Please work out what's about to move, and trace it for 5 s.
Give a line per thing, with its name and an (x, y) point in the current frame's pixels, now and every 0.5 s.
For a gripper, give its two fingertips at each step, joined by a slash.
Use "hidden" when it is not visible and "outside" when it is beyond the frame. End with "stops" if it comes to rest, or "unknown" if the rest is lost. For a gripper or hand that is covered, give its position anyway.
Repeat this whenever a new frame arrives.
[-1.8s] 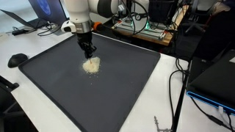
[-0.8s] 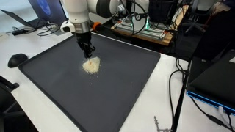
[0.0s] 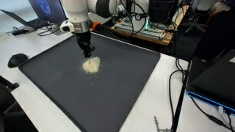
thin wooden stick: (89, 60) (88, 59) (89, 56) (90, 56) (93, 54) (96, 56) (100, 56) (102, 61) (102, 67) (101, 71) hidden
gripper: (87, 56)/(89, 57) (87, 54)/(88, 55) (87, 52)/(89, 53) (90, 52)/(91, 53) (95, 50)/(96, 51) (98, 52)/(99, 53) (102, 52)/(103, 54) (106, 57)/(108, 58) (105, 65)/(106, 66) (102, 72)/(104, 73) (94, 71)/(97, 71)

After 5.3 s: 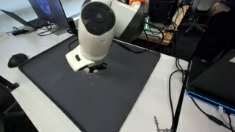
thin wooden stick: hidden (86, 67) (85, 63) (85, 59) (87, 54) (88, 53) (87, 54) (84, 55) (81, 56) stops
gripper: (91, 69)/(93, 69) (84, 63)/(86, 64) (82, 59)/(83, 59) (82, 54)/(83, 54) (86, 49)/(86, 50) (87, 48)/(87, 49) (87, 50)/(87, 50) (83, 50)/(82, 50) (83, 52)/(82, 52) (82, 53)/(81, 53) (84, 54)/(83, 53)

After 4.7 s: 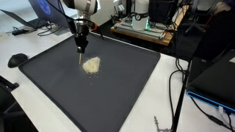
thin wooden stick: (80, 58) (83, 58) (84, 59) (84, 58) (83, 56) (81, 52) (80, 49) (84, 48) (89, 48) (89, 47) (88, 43)
gripper: (82, 53)/(81, 53) (85, 54)/(84, 54) (87, 56)/(86, 55) (87, 55)/(86, 54) (87, 55)/(86, 55) (85, 53)/(85, 53) (83, 45)/(82, 44) (84, 39)/(84, 39) (89, 42)/(90, 43) (91, 43)/(91, 44) (85, 36)/(86, 37)

